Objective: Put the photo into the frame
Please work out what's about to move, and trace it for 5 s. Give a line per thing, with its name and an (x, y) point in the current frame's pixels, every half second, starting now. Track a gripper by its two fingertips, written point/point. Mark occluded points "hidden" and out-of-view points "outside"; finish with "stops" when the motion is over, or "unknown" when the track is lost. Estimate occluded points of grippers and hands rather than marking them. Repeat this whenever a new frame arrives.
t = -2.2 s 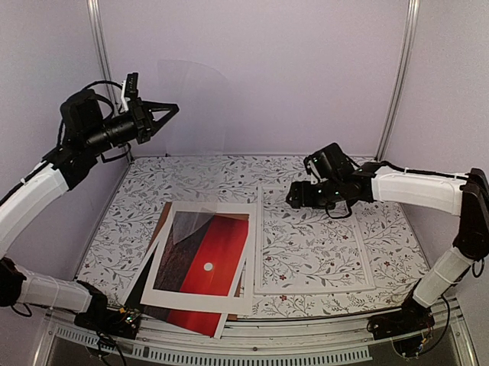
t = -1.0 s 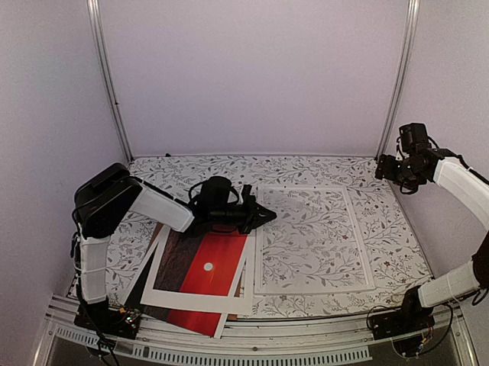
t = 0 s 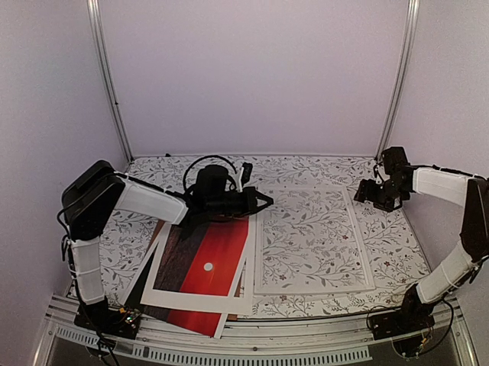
robot's left gripper: (271, 201)/(271, 201) (274, 198)/(274, 198) (275, 197)/(275, 197) (273, 195)/(273, 195) (277, 184)/(277, 184) (282, 188)/(282, 188) (284, 188)/(285, 185) (277, 202)/(281, 197) (272, 207)/(277, 203) (272, 212)/(276, 209) (274, 211)/(274, 211)
robot's right gripper: (355, 198)/(374, 205) (348, 210)/(364, 216) (343, 211)/(359, 217) (344, 203)/(360, 209) (347, 203)/(363, 209) stops

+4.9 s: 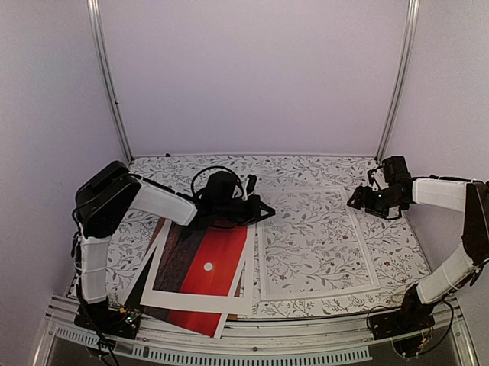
clear plastic sheet: (310, 239) (305, 224) (299, 210) (294, 195) (274, 173) (258, 157) (266, 163) (294, 181) (299, 223) (293, 235) (290, 238)
white picture frame: (310, 241) (310, 241) (310, 241) (310, 241) (304, 241) (295, 241) (287, 242) stops
white mat border: (206, 255) (206, 255) (206, 255) (206, 255) (199, 254) (190, 253) (181, 252) stops
red sunset photo: (194, 265) (194, 265) (194, 265) (194, 265) (191, 265) (185, 264) (175, 262) stops
brown backing board: (195, 259) (195, 259) (195, 259) (195, 259) (193, 259) (188, 258) (180, 258) stops
robot's left gripper: (274, 212)/(274, 212) (280, 199)/(280, 199) (286, 181)/(286, 181) (271, 154)/(271, 154) (251, 138)/(251, 138) (239, 130)/(239, 130) (240, 137)/(240, 137) (273, 148)/(273, 148) (283, 189)/(283, 189) (276, 205)/(276, 205) (270, 209)/(270, 209)
robot's right gripper: (348, 203)/(366, 210) (353, 192)/(371, 199) (359, 193)/(377, 201) (355, 219)/(369, 225) (352, 230)/(363, 235) (335, 236)/(345, 239) (337, 218)/(352, 225) (373, 202)/(387, 211) (374, 199)/(389, 208) stops

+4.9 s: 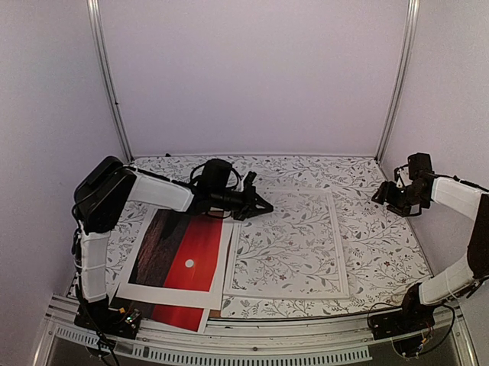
robot's left gripper: (271, 208)/(271, 208) (266, 211)/(266, 211) (261, 209)/(261, 209) (259, 209)/(259, 209) stops
robot's right gripper: (373, 198)/(387, 207) (371, 198)/(386, 207) (362, 204)/(376, 211) (347, 210)/(368, 218) stops

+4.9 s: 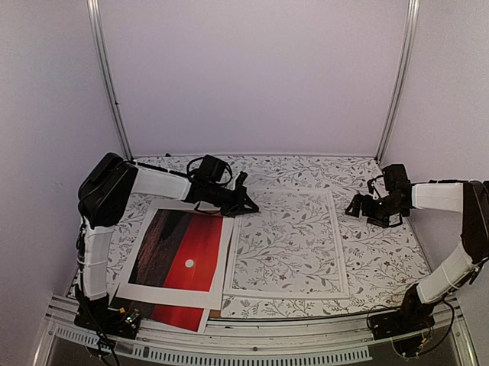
robot's left gripper: (256, 209)/(256, 209) (256, 209)/(256, 209) (255, 210)/(255, 210) (256, 212)/(256, 212) (256, 211)/(256, 211) (256, 210)/(257, 210) (257, 212)/(260, 211) (254, 215)/(263, 211) (253, 216)/(263, 211) stops
robot's right gripper: (346, 212)/(367, 220) (346, 212)/(367, 220) (346, 212)/(367, 221) (346, 212)/(367, 221) (346, 213)/(367, 221) (346, 213)/(367, 221) (346, 213)/(367, 221) (340, 214)/(362, 221) (299, 207)/(320, 211) (279, 225)/(300, 227) (279, 227)/(301, 229)

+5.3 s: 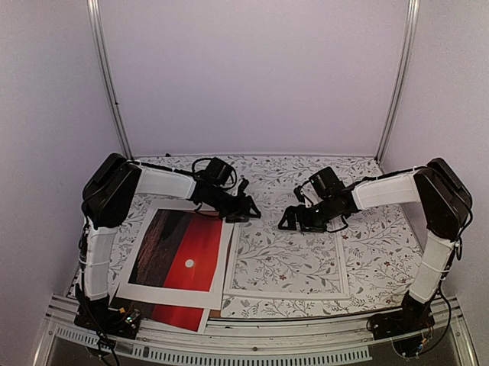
clear plastic sheet: (287, 242) (287, 242) (287, 242) (287, 242) (287, 242) (288, 243) (291, 243) (294, 244) (301, 245) stops
white picture frame: (287, 242) (287, 242) (287, 242) (287, 242) (287, 242) (288, 242) (291, 243) (294, 244) (301, 245) stops
robot's left gripper: (248, 220)/(260, 216) (247, 221)/(258, 218) (241, 217)/(254, 215) (235, 210)/(248, 209) (230, 219)/(244, 219) (239, 223)/(253, 224) (246, 229)/(260, 230) (236, 233)/(251, 234) (246, 241)/(260, 243) (235, 225)/(251, 228) (170, 215)/(198, 219)
robot's right gripper: (279, 227)/(302, 229) (280, 228)/(302, 230) (281, 229)/(303, 230) (281, 228)/(303, 230) (294, 207)/(318, 208) (315, 206)/(341, 208) (316, 206)/(341, 208) (317, 207)/(342, 209) (317, 208)/(342, 209) (310, 208)/(335, 209) (250, 221)/(274, 217)

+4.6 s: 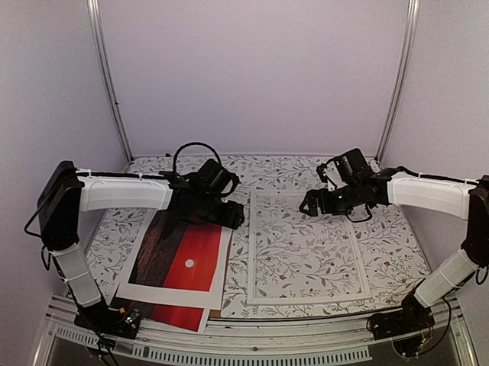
white mat border: (181, 252) (181, 252) (181, 252) (181, 252) (182, 250) (183, 246) (187, 244) (187, 246) (163, 253) stops
robot's left gripper: (223, 216)/(242, 220) (153, 216)/(181, 217) (128, 228)/(154, 222) (134, 232)/(156, 226) (142, 231)/(156, 226) (146, 228)/(156, 224) (153, 232)/(160, 230) (156, 232)/(159, 232) (155, 233)/(157, 232) (135, 228)/(147, 225) (120, 232)/(133, 226)
robot's right gripper: (300, 209)/(324, 209) (228, 228)/(252, 223) (212, 253)/(235, 247) (210, 253)/(233, 247) (208, 251)/(231, 248) (207, 250)/(230, 247) (207, 250)/(229, 247) (207, 249)/(230, 246) (208, 248)/(231, 245) (209, 248)/(232, 245) (213, 251)/(235, 247)

